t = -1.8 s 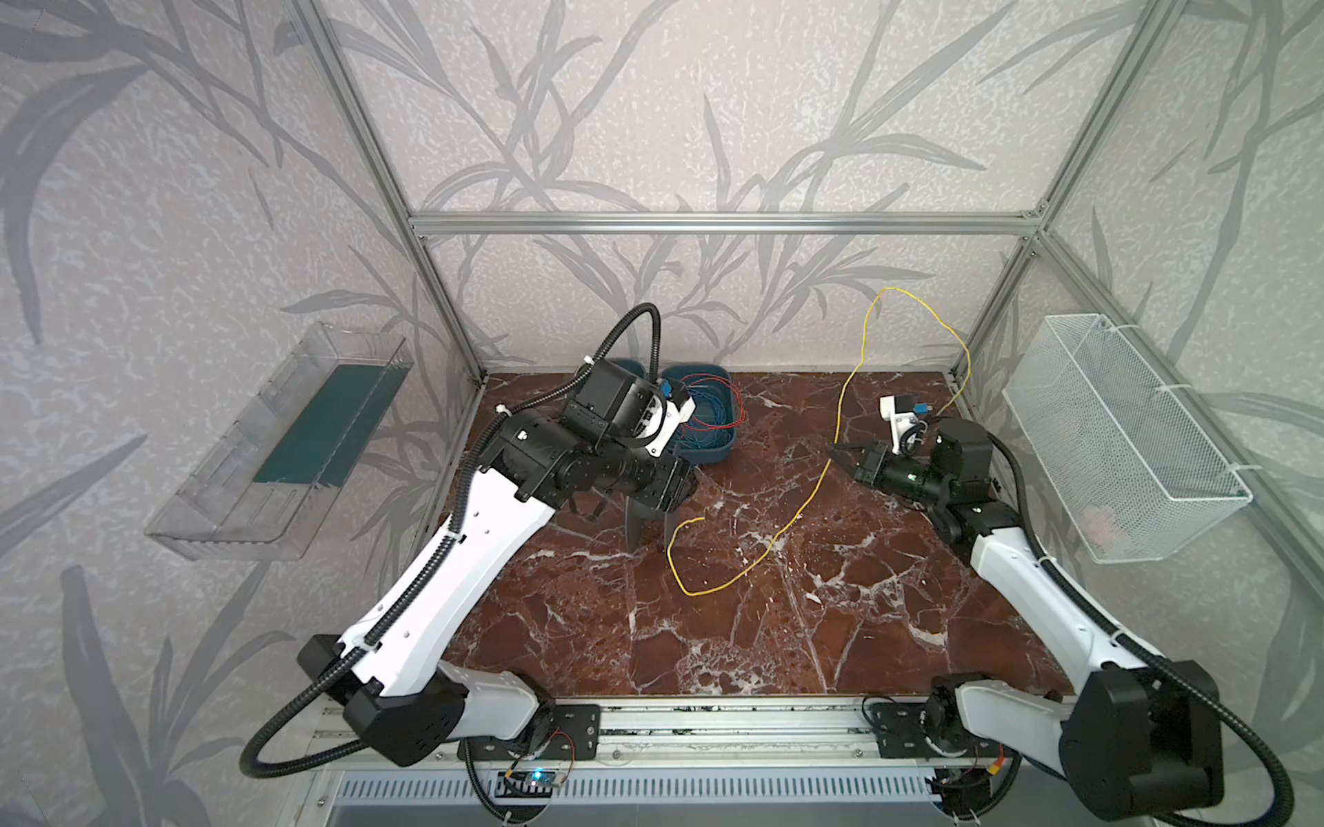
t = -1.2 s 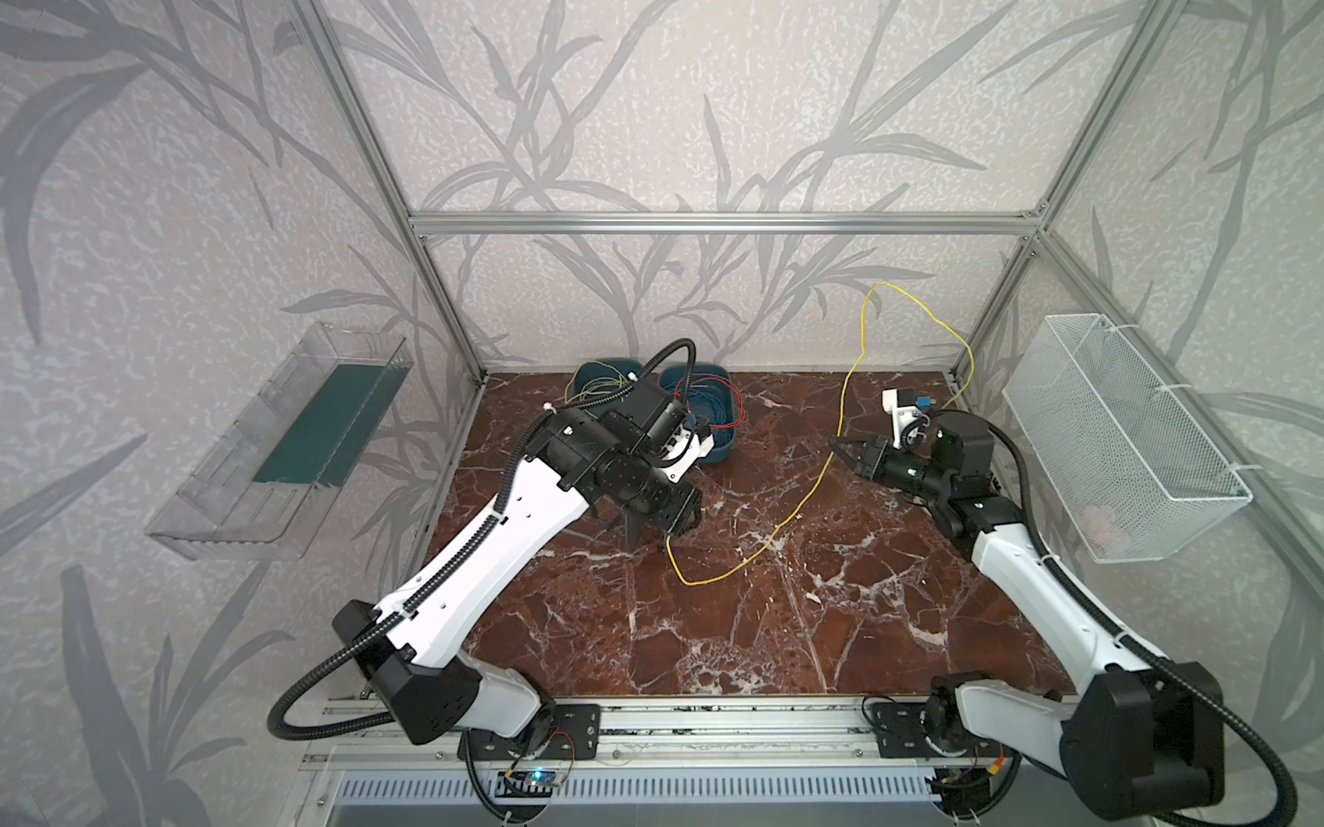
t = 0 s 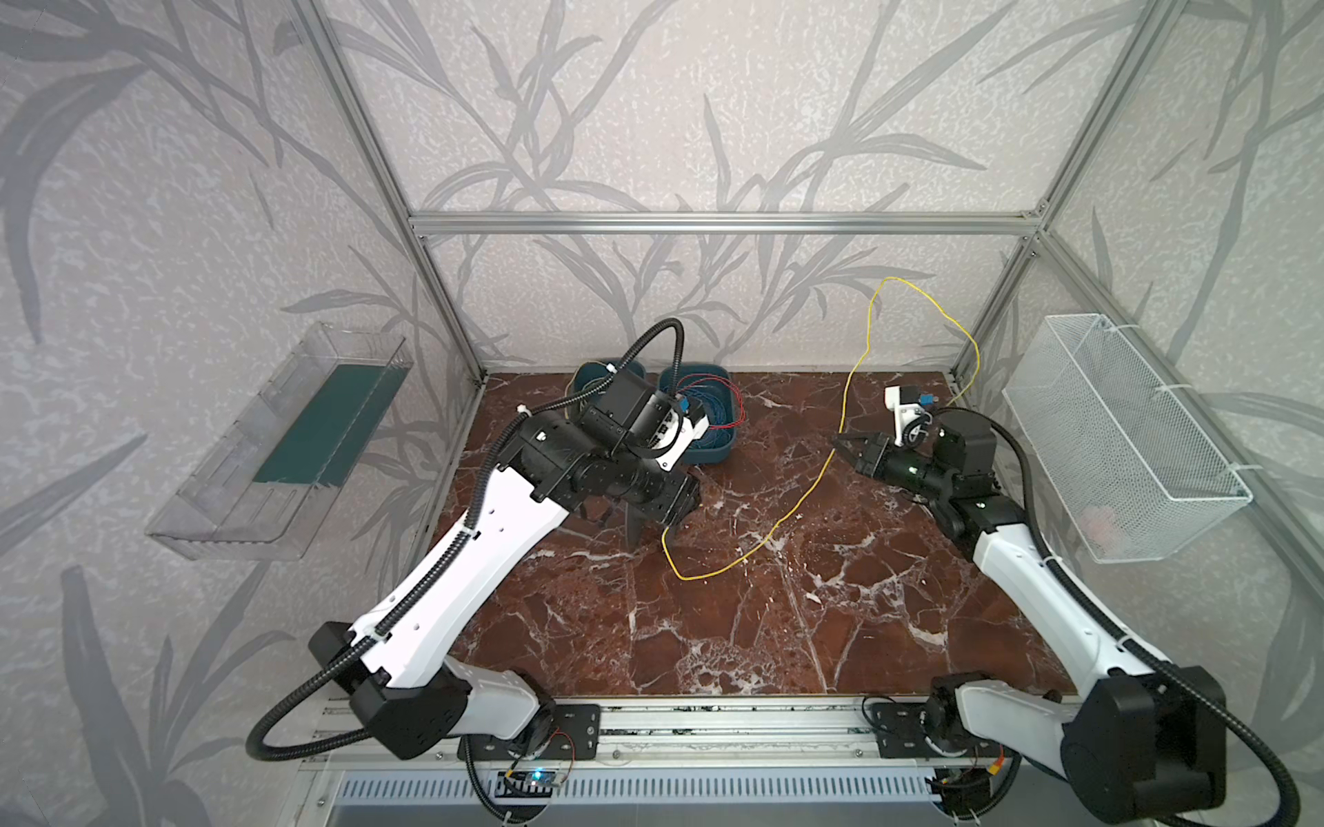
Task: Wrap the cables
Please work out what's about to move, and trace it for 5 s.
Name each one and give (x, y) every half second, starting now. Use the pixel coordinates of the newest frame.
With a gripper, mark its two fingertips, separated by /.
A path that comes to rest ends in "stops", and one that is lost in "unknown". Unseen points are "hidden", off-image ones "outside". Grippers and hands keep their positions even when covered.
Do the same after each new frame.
yellow cable: (842, 420) (846, 417) (850, 414) (852, 400) (827, 347) (786, 327) (822, 311) (866, 326) (910, 341) (885, 403) (890, 382)
left gripper: (672, 525)/(666, 523) (667, 520)/(661, 518) (661, 516)/(655, 514) (637, 460)/(632, 463) (623, 372)/(627, 380) (652, 364)/(656, 372) (666, 375)/(670, 381) (666, 386)/(671, 392) (666, 397)/(672, 403) (625, 387)/(635, 405) (699, 467)/(695, 494)
right gripper: (834, 438)/(834, 445) (837, 436)/(837, 443) (839, 435)/(839, 441) (833, 442)/(835, 449) (832, 420)/(838, 442) (787, 421)/(796, 449) (734, 426)/(742, 452) (724, 423)/(729, 441) (714, 420)/(716, 430) (734, 413)/(737, 424) (728, 424)/(730, 432)

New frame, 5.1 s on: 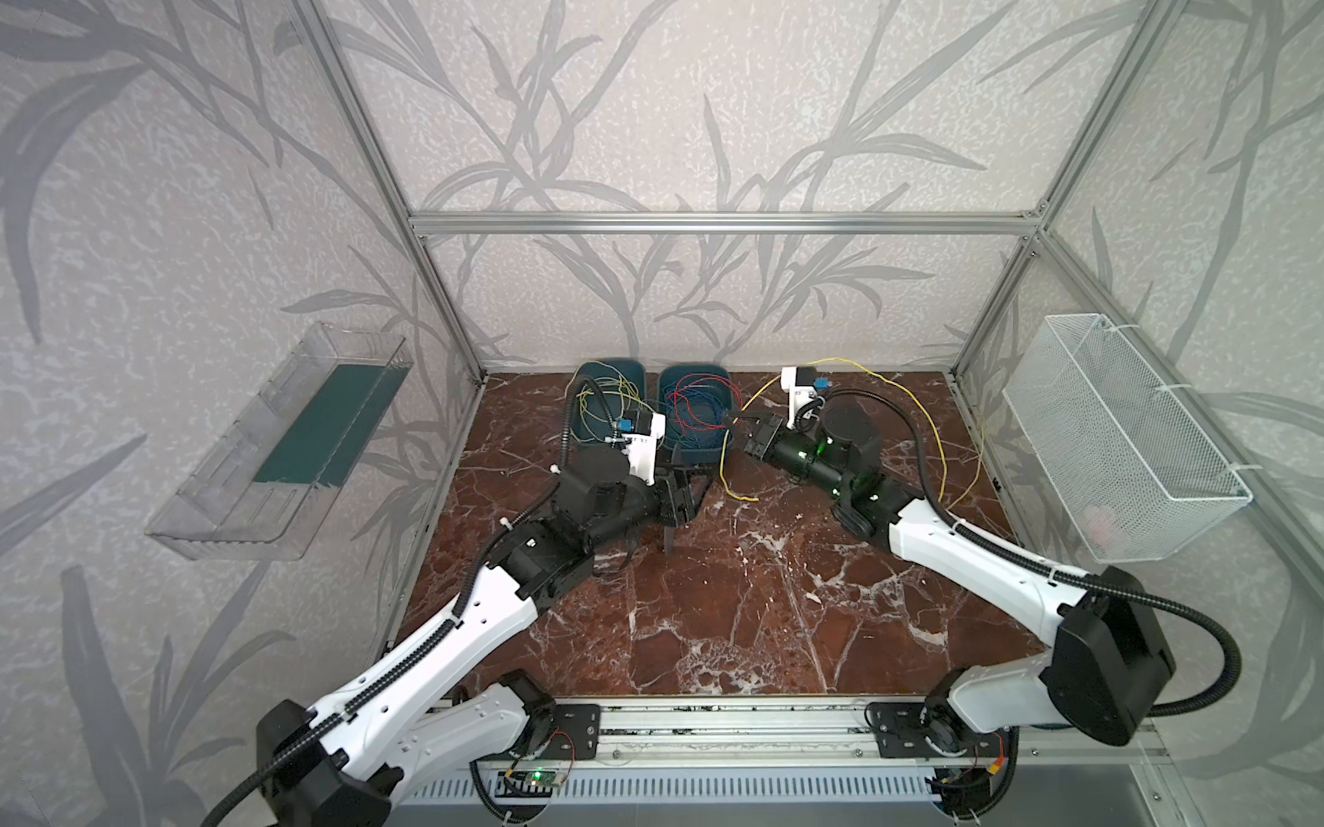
yellow cable: (887, 382) (884, 381) (881, 380) (879, 394) (873, 405) (871, 404) (850, 406) (829, 408) stops
left gripper: (710, 473)/(699, 502) (713, 468)/(705, 490) (716, 463)/(711, 478) (710, 455)/(708, 471) (703, 453)/(700, 473) (691, 465)/(686, 492) (658, 492)/(654, 522) (639, 504)/(636, 537) (642, 498)/(639, 532) stops
right gripper: (730, 422)/(732, 430) (729, 420)/(731, 428) (728, 418)/(730, 426) (720, 419)/(722, 427) (712, 421)/(714, 429) (699, 426)/(701, 434) (666, 437)/(668, 445) (641, 441)/(643, 449) stops

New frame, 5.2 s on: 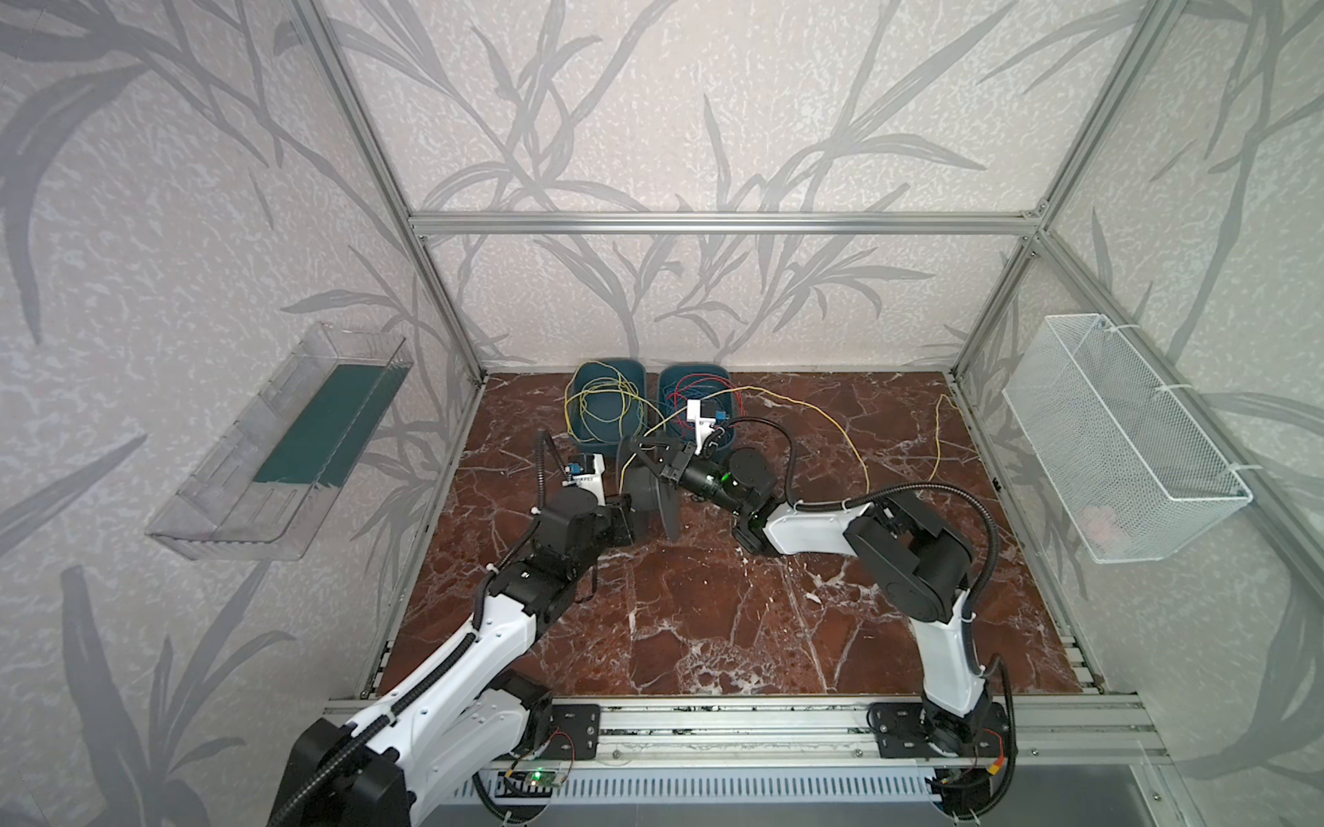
yellow cable: (817, 409) (813, 411) (825, 417) (827, 413) (823, 408) (813, 434) (803, 460) (796, 466) (795, 461) (789, 449) (770, 434)
grey spool: (652, 496) (654, 504) (649, 499) (643, 482) (633, 479) (627, 467) (626, 456) (628, 454) (632, 450) (638, 444) (652, 438)
left gripper: (633, 496)/(637, 525) (629, 502)/(635, 531) (620, 496)/(625, 528) (619, 476)/(621, 507) (610, 471)/(612, 502) (605, 461)/(607, 493) (603, 452)/(605, 485) (606, 450)/(607, 483) (608, 447)/(608, 480) (609, 441)/(609, 477) (612, 432)/(610, 476)
right gripper: (639, 449)/(641, 457) (639, 453)/(643, 465) (665, 434)/(669, 450) (684, 466)/(693, 483) (761, 452)/(778, 482) (818, 469)/(829, 496) (832, 501)/(842, 523) (801, 522)/(814, 544) (786, 508)/(795, 524) (790, 470)/(795, 480) (801, 426)/(803, 434)

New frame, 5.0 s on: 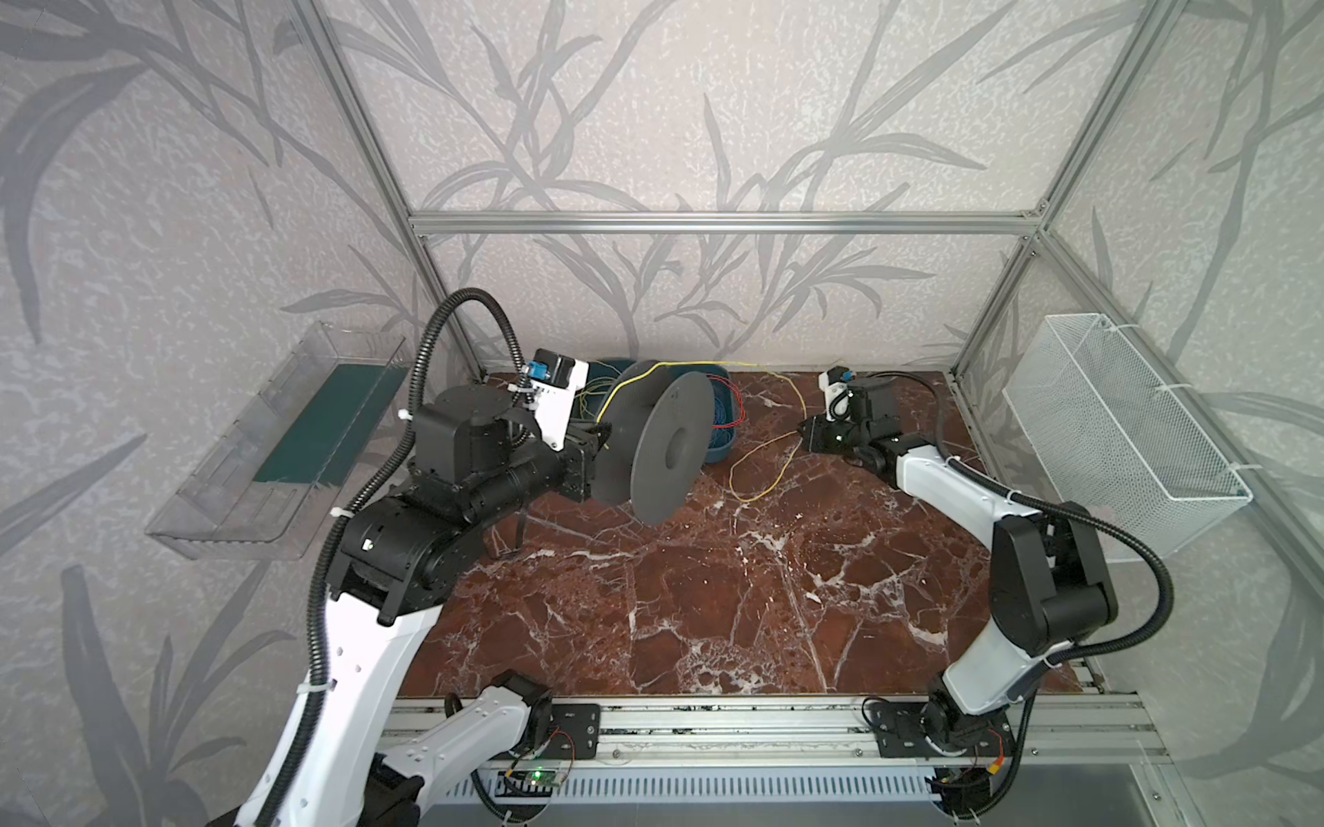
yellow cable: (770, 434) (740, 461) (718, 479) (734, 488) (769, 488) (778, 479) (787, 471) (783, 480) (761, 489) (756, 474) (740, 525)
grey spool: (652, 438) (657, 378) (659, 327) (699, 330) (749, 371) (737, 415) (725, 459) (720, 473) (728, 433) (734, 397) (732, 372)
left gripper: (612, 432)/(610, 476) (621, 377)/(620, 418) (633, 334)/(635, 366) (681, 334)/(681, 362) (735, 368)/(732, 394) (715, 420)/(718, 442) (695, 471)/(705, 490) (683, 488)/(696, 507) (688, 431)/(692, 462) (691, 393)/(692, 428) (686, 369)/(688, 405)
right gripper: (801, 426)/(803, 434) (762, 474)/(765, 484) (729, 514)/(734, 522) (746, 512)/(752, 520) (788, 484)/(794, 492) (797, 463)/(801, 471) (806, 442)/(809, 451) (799, 436)/(801, 444) (769, 450)/(771, 460) (759, 470)/(763, 480) (769, 473)/(773, 483)

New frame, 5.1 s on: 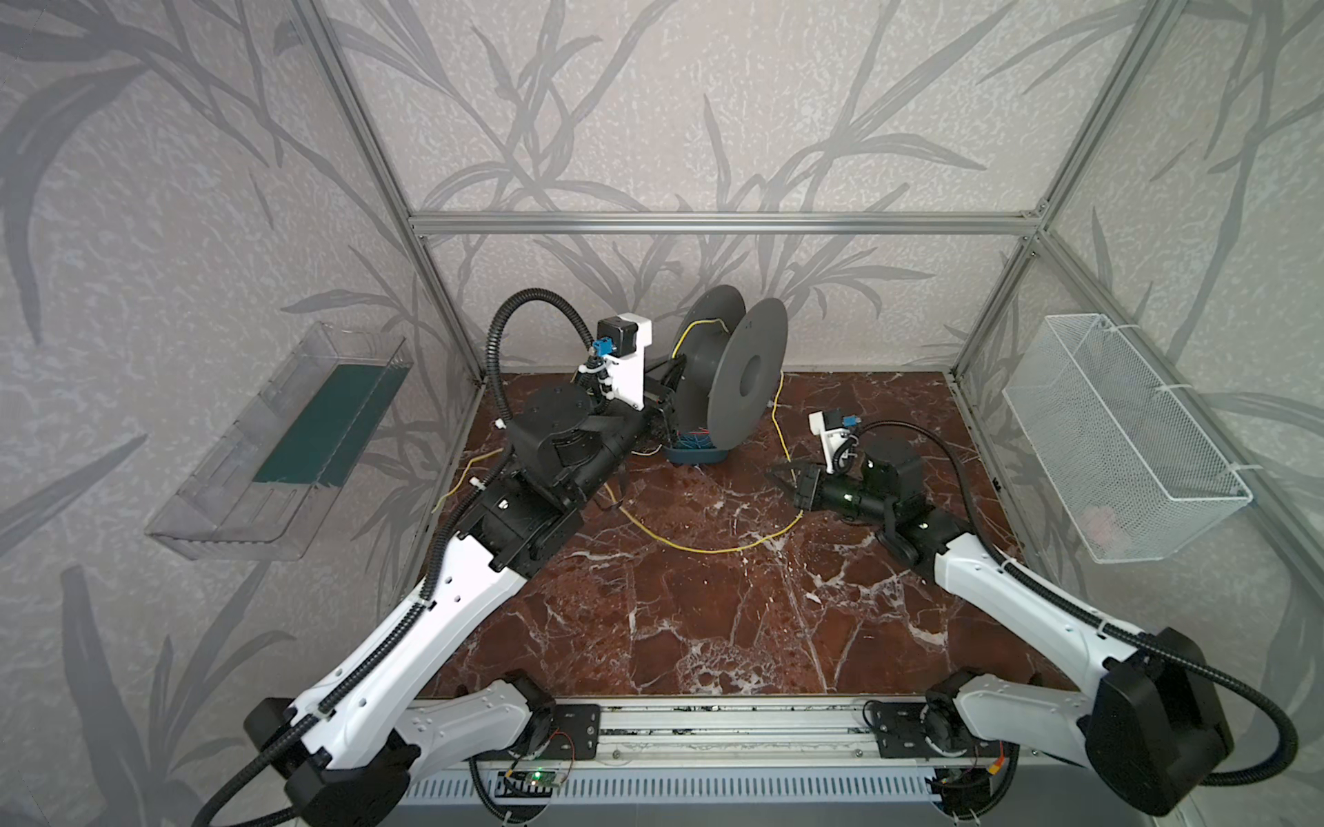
yellow cable: (734, 542) (723, 574) (722, 590) (731, 592) (758, 567) (785, 543) (794, 533) (724, 639) (710, 629) (696, 598) (691, 585)
grey spool: (730, 368) (719, 355) (725, 356) (740, 376) (736, 415) (733, 440) (741, 455) (714, 476) (714, 449) (714, 412) (711, 394)
left gripper: (685, 364)/(687, 401) (684, 352)/(688, 386) (703, 358)/(705, 386) (724, 378)/(722, 404) (723, 416)/(722, 438) (715, 444)/(720, 464) (718, 465)/(728, 482) (697, 482)/(708, 498) (697, 453)/(705, 469) (699, 413)/(704, 434) (697, 394)/(701, 417)
right gripper: (772, 471)/(776, 482) (730, 502)/(734, 513) (711, 506)/(715, 517) (738, 485)/(744, 495) (766, 458)/(771, 467) (789, 439)/(793, 448) (801, 428)/(805, 436) (801, 436)/(813, 457) (797, 480)/(817, 504) (765, 517)/(773, 540) (743, 538)/(750, 557)

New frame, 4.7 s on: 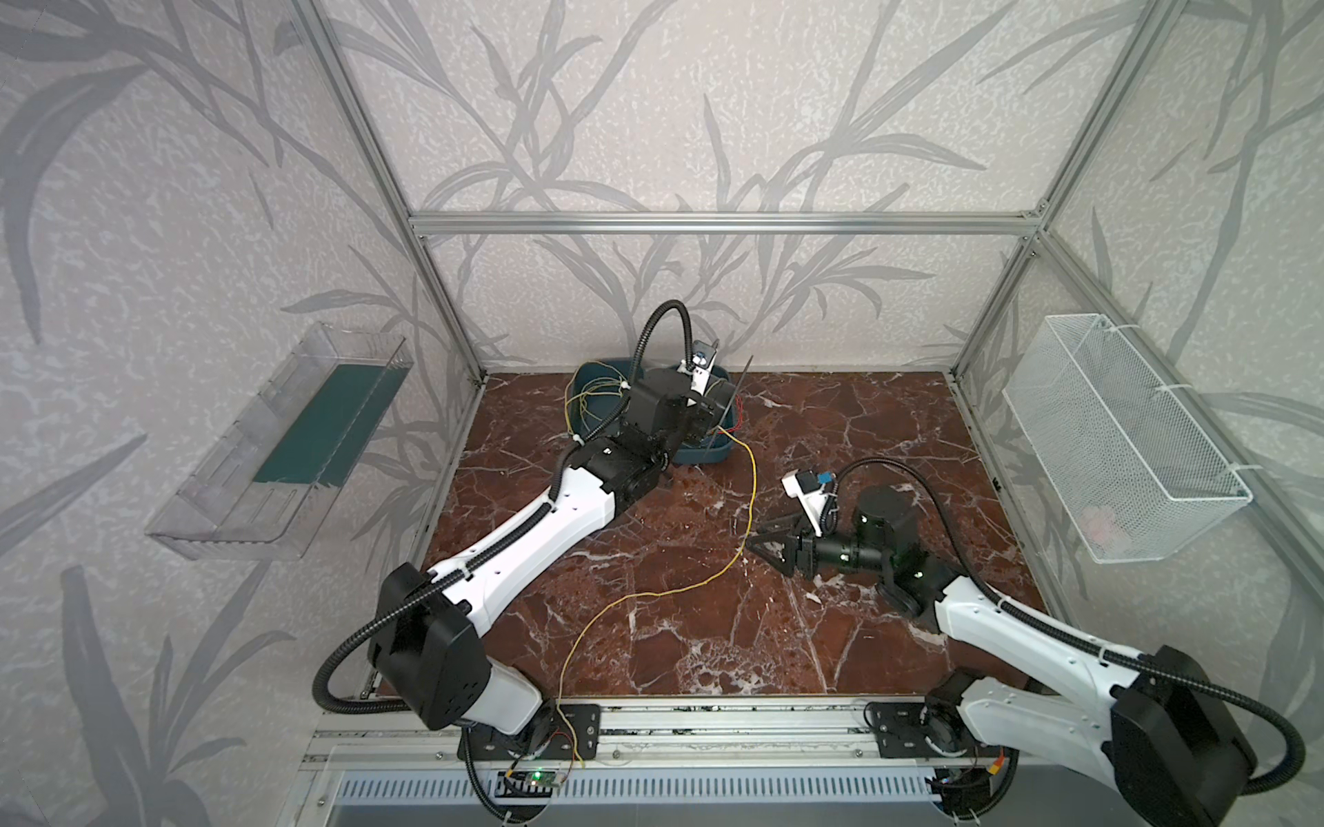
yellow cable: (691, 585) (691, 585) (691, 583) (741, 521) (774, 481) (792, 458) (746, 508) (716, 542) (696, 566) (676, 590) (670, 600)
grey spool: (714, 397) (710, 393) (705, 389) (703, 393) (700, 423) (698, 438) (703, 394) (699, 388) (689, 408) (679, 428) (668, 432)
left gripper: (699, 397)/(703, 420) (695, 393)/(699, 416) (691, 389)/(695, 411) (689, 391)/(693, 416) (674, 424)/(680, 449) (664, 441)/(672, 467) (673, 393)/(678, 423) (674, 387)/(678, 416) (669, 407)/(674, 434) (664, 428)/(670, 452) (656, 430)/(662, 455)
right gripper: (753, 531)/(755, 554) (737, 542)/(747, 558) (730, 544)/(734, 552) (763, 498)/(768, 507) (790, 442)/(793, 451) (801, 408)/(804, 418) (754, 461)/(757, 469) (728, 498)/(733, 508) (717, 525)/(724, 537) (706, 552)/(715, 567) (701, 577)/(716, 591)

